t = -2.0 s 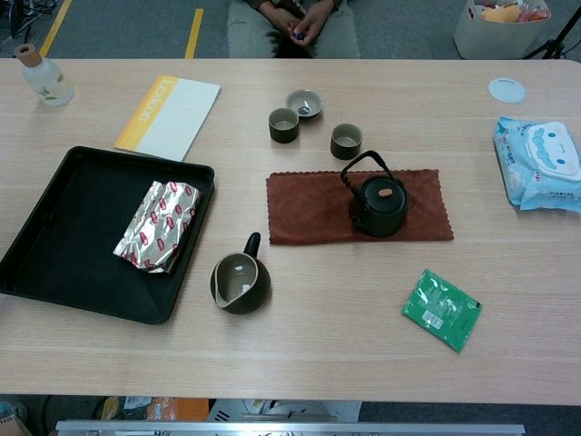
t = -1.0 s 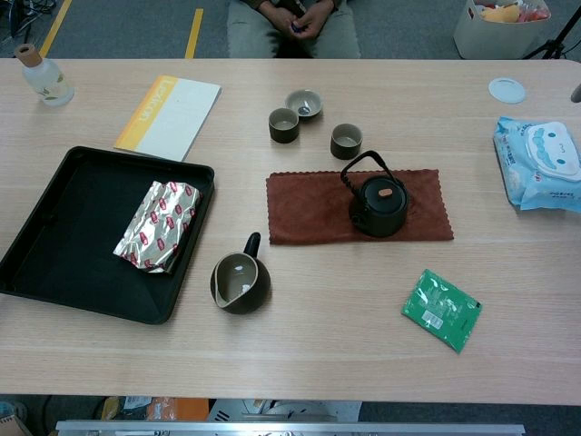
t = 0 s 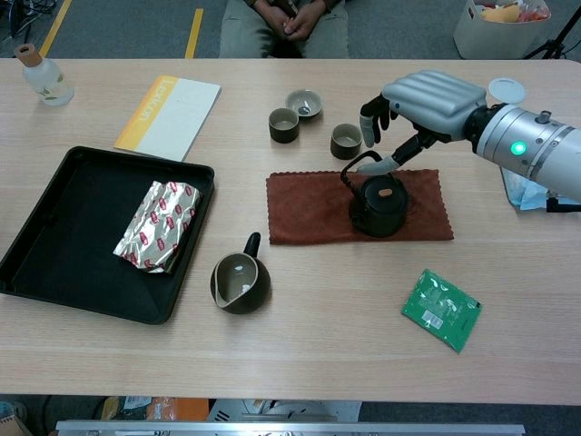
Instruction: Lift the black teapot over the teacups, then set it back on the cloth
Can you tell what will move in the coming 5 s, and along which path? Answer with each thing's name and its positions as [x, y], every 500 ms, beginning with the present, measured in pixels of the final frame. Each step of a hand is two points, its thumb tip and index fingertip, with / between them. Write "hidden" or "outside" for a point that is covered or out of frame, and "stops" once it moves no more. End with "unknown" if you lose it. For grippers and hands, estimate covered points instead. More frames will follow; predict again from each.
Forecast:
black teapot: [377, 201] [377, 201] [377, 201] [381, 202] [393, 205] [403, 207] [406, 207] [406, 207] [405, 205] [399, 200] [399, 186]
robot hand: [358, 170]/[369, 144] [323, 165]/[343, 150] [311, 180]/[333, 166] [317, 191]/[340, 177] [334, 197]/[356, 181] [354, 197]/[377, 180] [368, 195]/[390, 179] [371, 195]/[393, 177] [370, 195]/[393, 176] [365, 189]/[392, 171] [367, 161]/[395, 155]
human hand on the left: [290, 23]/[285, 37] [284, 24]/[279, 38] [293, 25]/[288, 40] [302, 24]/[296, 39] stops
human hand on the right: [288, 28]/[290, 38] [282, 33]/[279, 44] [292, 35]/[286, 46] [301, 34]/[296, 44] [301, 34]/[298, 44] [301, 33]/[299, 43] [300, 32]/[299, 42] [300, 32]/[300, 42] [303, 34]/[302, 43] stops

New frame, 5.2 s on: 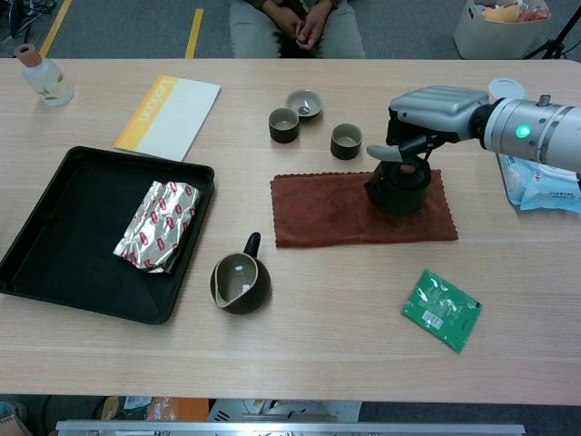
black teapot: [399, 181] [400, 167] [405, 152] [416, 134] [425, 106] [407, 99] [392, 96] [385, 93] [382, 91] [385, 93] [391, 97]
robot hand: [368, 150]/[396, 148] [374, 131]/[399, 135] [383, 110]/[404, 119] [392, 96]/[411, 100] [397, 76]/[416, 79] [377, 73]/[395, 77] [358, 76]/[376, 78] [347, 80]/[365, 79] [343, 83]/[361, 79] [348, 82]/[365, 80] [358, 77]/[375, 79]

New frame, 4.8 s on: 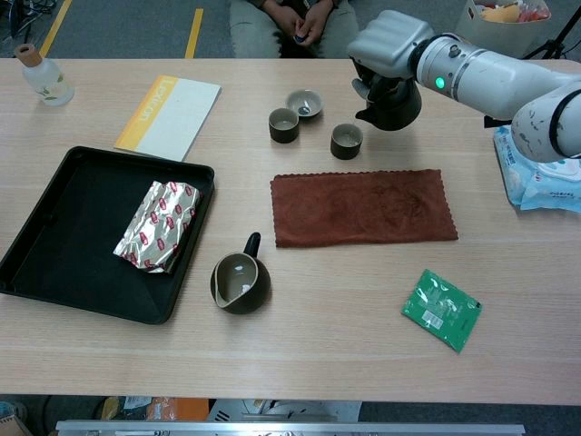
black teapot: [389, 96] [393, 98] [392, 124] [390, 168] [386, 196] stops
robot hand: [354, 81]/[370, 81] [365, 72]/[383, 76] [367, 93]/[386, 98] [366, 141]/[385, 145] [363, 176]/[381, 177] [364, 185]/[382, 183] [369, 192]/[376, 182] [367, 183]/[371, 173] [375, 166]/[366, 153] [409, 134]/[388, 116] outside
human hand on the left: [302, 24]/[295, 36] [302, 24]/[296, 37] [297, 18]/[289, 30] [287, 10]/[279, 19] [281, 11]/[281, 22] [281, 11]/[281, 23] [281, 12]/[281, 24] [283, 13]/[282, 25] [287, 17]/[285, 29] [290, 19]/[287, 31] [291, 21]/[288, 33]

